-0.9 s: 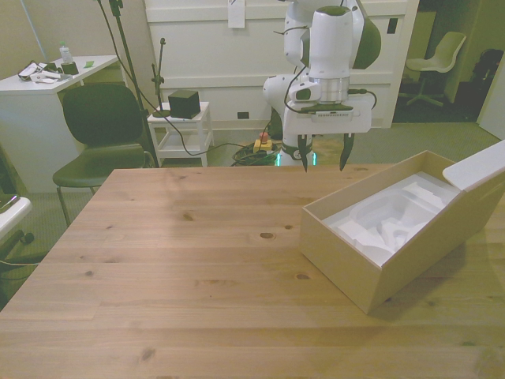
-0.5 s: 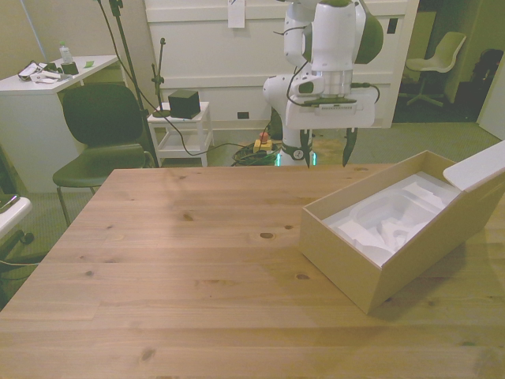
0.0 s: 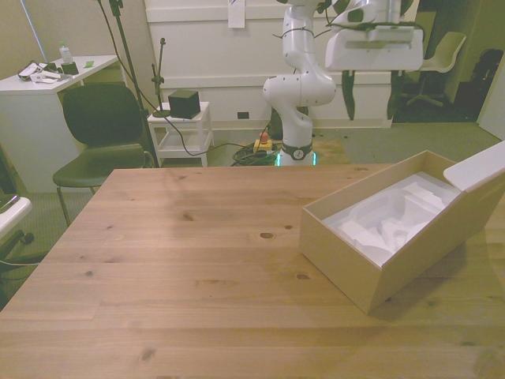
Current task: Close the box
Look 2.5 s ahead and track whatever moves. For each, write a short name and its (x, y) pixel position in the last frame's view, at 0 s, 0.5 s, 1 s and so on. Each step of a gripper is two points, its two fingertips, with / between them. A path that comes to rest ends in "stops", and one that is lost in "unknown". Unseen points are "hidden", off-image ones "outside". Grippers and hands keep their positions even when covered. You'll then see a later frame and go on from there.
brown cardboard box with hinged lid: (401, 224) (401, 224) (401, 224) (401, 224) (404, 219) (409, 210)
gripper: (358, 112)/(393, 111) (414, 76)/(449, 82) (494, 71)/outside outside outside (489, 109)/outside

